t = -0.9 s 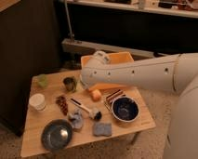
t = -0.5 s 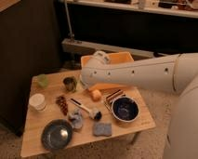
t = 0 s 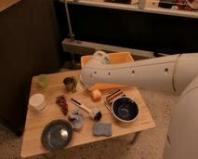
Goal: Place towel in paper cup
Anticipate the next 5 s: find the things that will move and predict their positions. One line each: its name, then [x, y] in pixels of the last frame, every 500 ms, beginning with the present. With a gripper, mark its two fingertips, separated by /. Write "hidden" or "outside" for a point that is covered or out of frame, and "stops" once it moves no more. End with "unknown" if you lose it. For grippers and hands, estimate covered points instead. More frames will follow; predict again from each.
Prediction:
blue-gray towel: [76, 119] [76, 119] [76, 119] [76, 119] [76, 119] [76, 119] [76, 119] [76, 119] [76, 120] [76, 121] [73, 115]
robot's right gripper: [89, 80]/[77, 92] [89, 80]/[77, 92] [89, 80]/[77, 92] [87, 82]/[76, 94] [74, 100]/[63, 115] [70, 112]/[60, 126] [73, 108]/[62, 122] [76, 108]/[65, 121] [82, 108]/[72, 117] [75, 113]/[73, 115] [72, 108]/[71, 109]

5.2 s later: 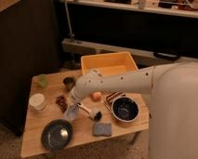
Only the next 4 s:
blue-gray towel: [72, 112] [59, 97] [46, 88] [42, 93] [38, 98] [38, 100] [38, 102] [38, 103] [38, 105]
robot's right gripper: [70, 103]/[69, 104] [56, 88]/[55, 89] [44, 80]/[43, 81] [35, 85]/[35, 86] [32, 91]/[32, 92] [32, 93]/[28, 100] [35, 89]/[25, 106] [36, 89]/[26, 107] [37, 87]/[26, 103]

